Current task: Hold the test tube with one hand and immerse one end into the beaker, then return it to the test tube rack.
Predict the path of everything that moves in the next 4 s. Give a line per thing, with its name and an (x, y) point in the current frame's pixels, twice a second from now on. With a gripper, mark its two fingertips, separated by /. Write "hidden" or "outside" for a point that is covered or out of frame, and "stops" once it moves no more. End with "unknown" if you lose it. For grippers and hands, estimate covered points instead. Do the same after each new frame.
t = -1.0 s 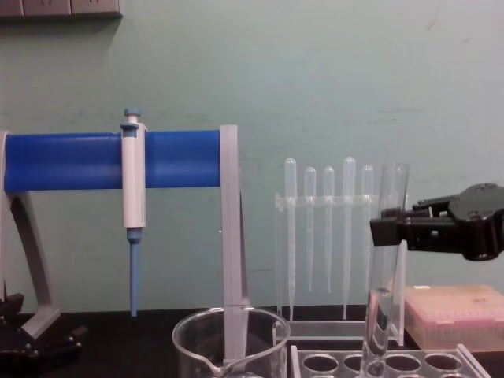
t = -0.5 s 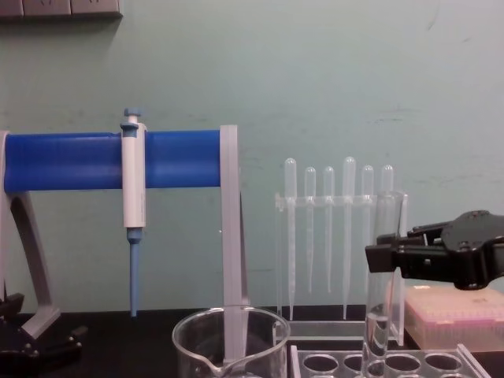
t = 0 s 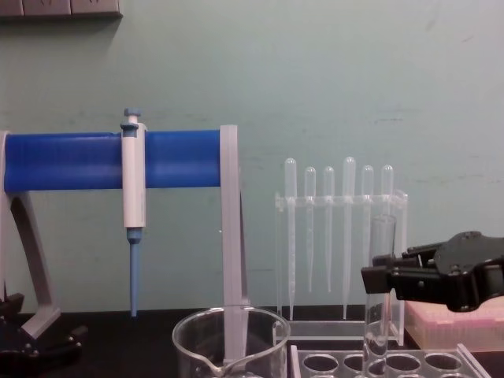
glass test tube: (377, 321) (378, 334) (376, 345) (373, 351) (370, 357) stops
robot's right gripper: (371, 281)/(377, 272) (372, 296)/(378, 286) (370, 304)/(376, 294) (362, 312)/(379, 284) (373, 213)/(403, 187) (445, 238)/outside (461, 290)/outside stops

